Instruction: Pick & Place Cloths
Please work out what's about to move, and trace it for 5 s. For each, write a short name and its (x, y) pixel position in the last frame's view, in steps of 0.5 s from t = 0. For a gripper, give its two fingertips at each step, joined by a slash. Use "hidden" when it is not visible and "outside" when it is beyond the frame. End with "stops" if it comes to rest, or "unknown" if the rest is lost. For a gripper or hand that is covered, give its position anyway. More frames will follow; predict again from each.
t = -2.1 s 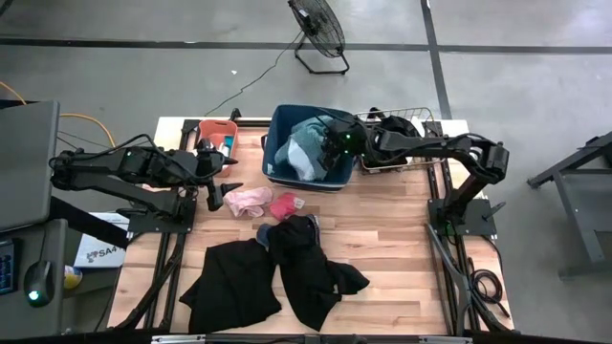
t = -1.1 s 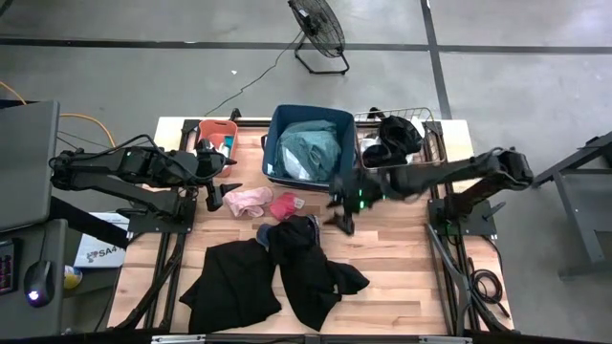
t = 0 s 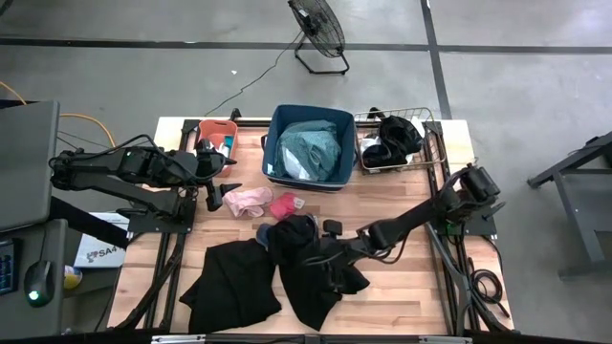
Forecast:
plain black garment: (317, 284) (317, 284) (317, 284) (317, 284) (317, 284) (315, 278) (311, 248) (331, 208) (359, 150) (382, 131) (398, 119)
robot's right gripper: (311, 263)/(311, 252) (313, 255)/(313, 255) (316, 259)/(315, 255) (309, 265)/(307, 247) (309, 263)/(307, 248) (308, 257)/(308, 257) (312, 232)/(312, 232) (337, 179)/(337, 178) (385, 130)/(385, 130) (410, 97)/(410, 97) (411, 87)/(412, 87)

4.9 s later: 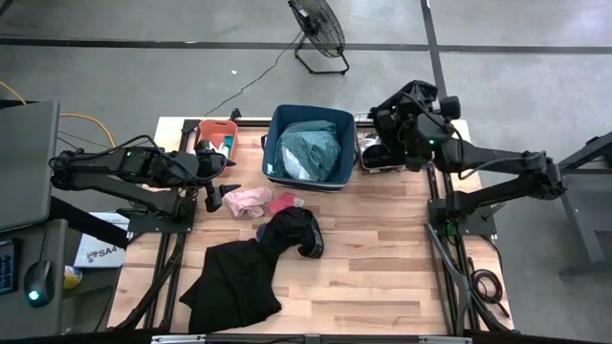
plain black garment: (401, 116) (387, 134) (385, 141) (388, 141) (388, 141) (389, 143) (392, 143) stops
robot's right gripper: (414, 88)/(415, 88) (402, 109)/(402, 109) (414, 135)/(414, 135) (418, 138)/(419, 138) (409, 130)/(423, 130) (378, 133)/(386, 132) (392, 144)/(397, 143) (392, 136)/(401, 134) (374, 146)/(389, 140) (342, 209)/(350, 194) (319, 251)/(322, 234)

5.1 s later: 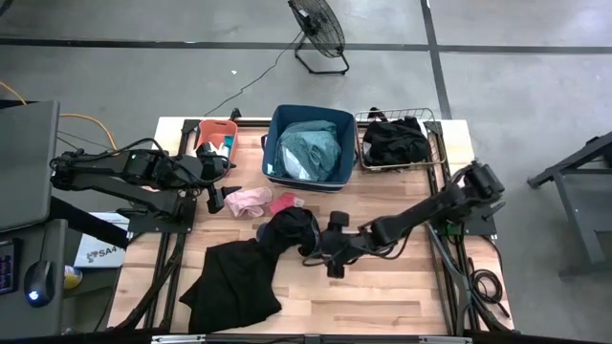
black underwear with waistband: (292, 230) (292, 230) (290, 230) (287, 228) (304, 198) (351, 137) (380, 113) (377, 112) (386, 132) (391, 139) (392, 141)
robot's right gripper: (316, 254)/(318, 236) (312, 253)/(313, 235) (309, 246)/(311, 231) (308, 241)/(308, 240) (314, 210)/(314, 209) (353, 152)/(354, 152) (379, 128)/(380, 128) (372, 116)/(373, 116) (403, 136)/(404, 136) (402, 141)/(403, 141) (388, 145)/(389, 145)

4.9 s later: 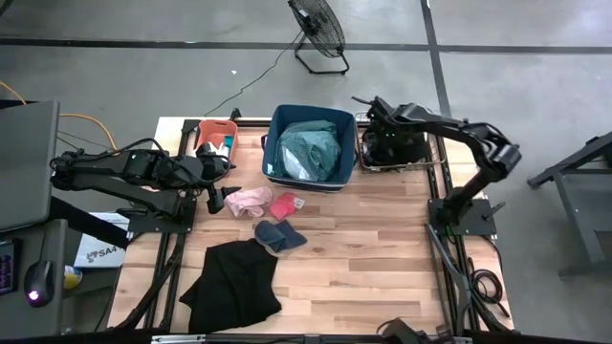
light pink cloth: (248, 201) (248, 201) (248, 201) (248, 201) (248, 201) (248, 201) (248, 201) (248, 201) (248, 201) (246, 195) (239, 174)
robot's left gripper: (236, 168)/(241, 187) (236, 168)/(241, 187) (236, 168)/(241, 187) (236, 168)/(241, 187) (232, 174)/(237, 193) (234, 188)/(243, 203) (241, 196)/(248, 212) (242, 201)/(246, 213) (243, 207)/(243, 208) (246, 198)/(246, 199) (237, 168)/(237, 168)
robot's right gripper: (390, 143)/(391, 143) (385, 141)/(394, 139) (381, 137)/(396, 133) (360, 168)/(372, 157) (345, 201)/(355, 186) (343, 206)/(353, 190) stops

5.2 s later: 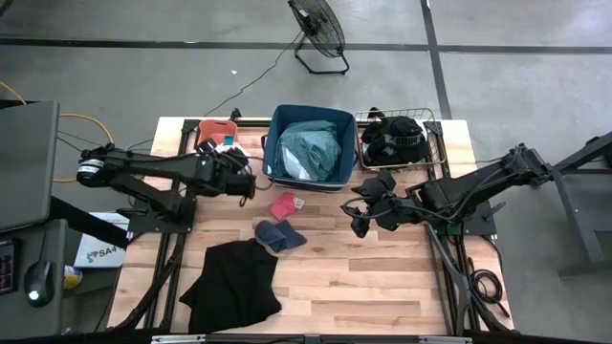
light pink cloth: (235, 161) (230, 144) (223, 141) (220, 144) (219, 145) stops
robot's left gripper: (231, 155)/(231, 155) (207, 136)/(207, 136) (210, 135)/(210, 135) (220, 144)/(220, 144) (217, 141)/(221, 145) (212, 136)/(220, 144) (236, 153)/(241, 162) (251, 185)/(253, 195) (266, 207)/(266, 218) (268, 205)/(269, 216) (273, 203)/(274, 214)

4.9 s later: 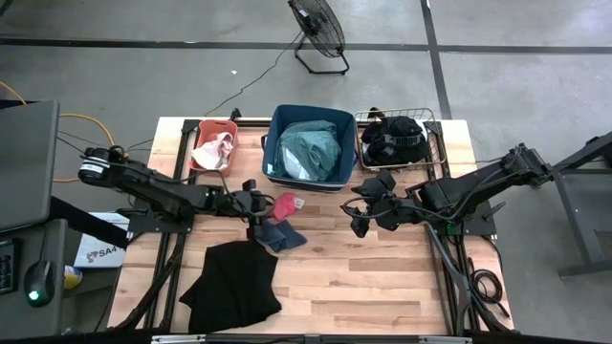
hot pink socks: (285, 205) (285, 205) (287, 205) (284, 199) (267, 174) (250, 150) (226, 129) (221, 133) (217, 137) stops
robot's left gripper: (272, 205)/(273, 216) (273, 202)/(275, 220) (276, 206)/(278, 216) (276, 208)/(276, 209) (270, 212)/(270, 212) (246, 173)/(246, 173) (218, 139)/(218, 139) (217, 143)/(217, 143) (217, 158)/(217, 158) (219, 161)/(219, 161) (215, 156)/(220, 159)

